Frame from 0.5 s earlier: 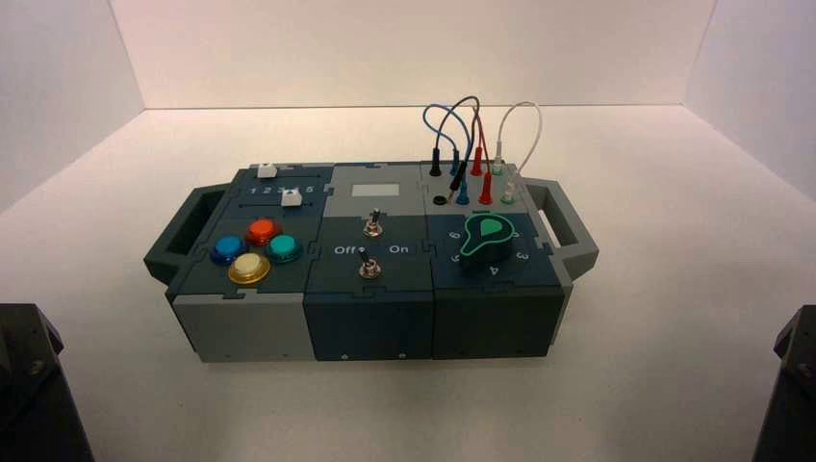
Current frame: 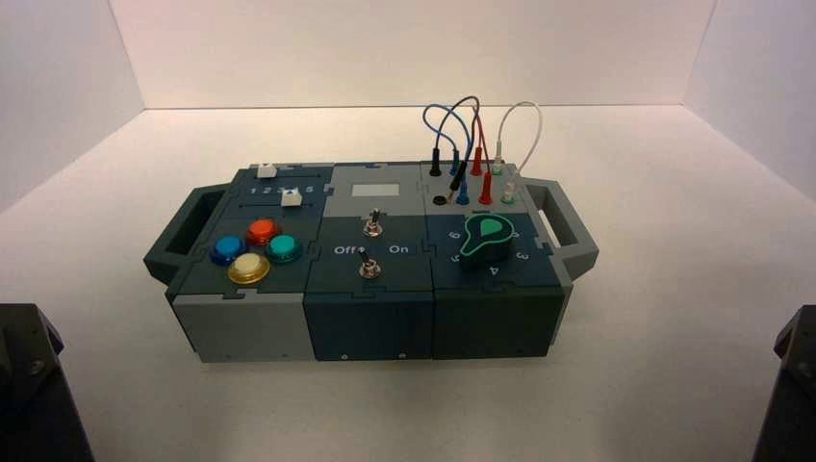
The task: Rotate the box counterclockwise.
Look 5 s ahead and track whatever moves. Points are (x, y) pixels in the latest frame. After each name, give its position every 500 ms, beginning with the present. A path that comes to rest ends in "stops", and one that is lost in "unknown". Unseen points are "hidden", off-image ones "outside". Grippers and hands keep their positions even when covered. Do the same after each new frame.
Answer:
robot's left gripper: outside outside outside (234, 20) (260, 58) (275, 63) (283, 87) (294, 133) (300, 157) stops
robot's right gripper: outside outside (528, 24) (493, 83) (513, 171) (557, 273) (532, 315) (519, 316) (532, 306) (525, 321) (537, 282)

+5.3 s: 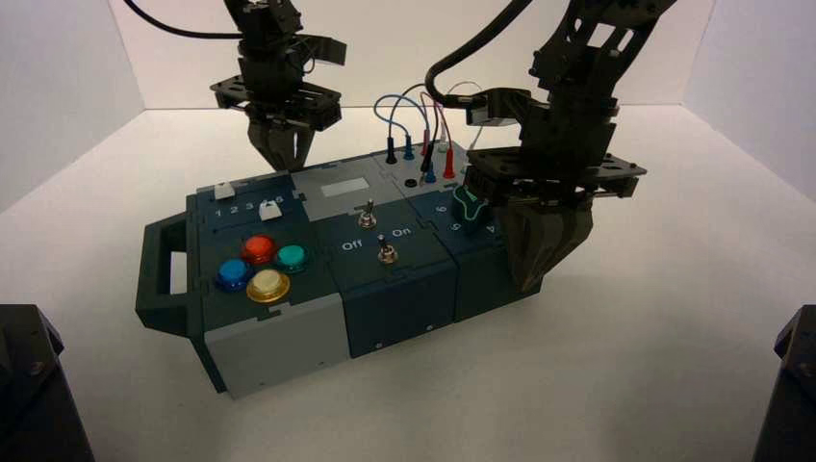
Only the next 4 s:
control box with buttons and wires: (353, 254) (352, 254) (346, 254) (342, 254) (344, 255) (351, 254) (364, 252) (376, 250) (388, 248)
robot's left gripper: (288, 168) (283, 171) (288, 168) (283, 172) (277, 180) (273, 181) (287, 190) (288, 181) (291, 140)
robot's right gripper: (531, 266) (526, 260) (524, 234) (525, 225) (518, 209) (503, 191) (495, 168) (502, 160) (521, 150)

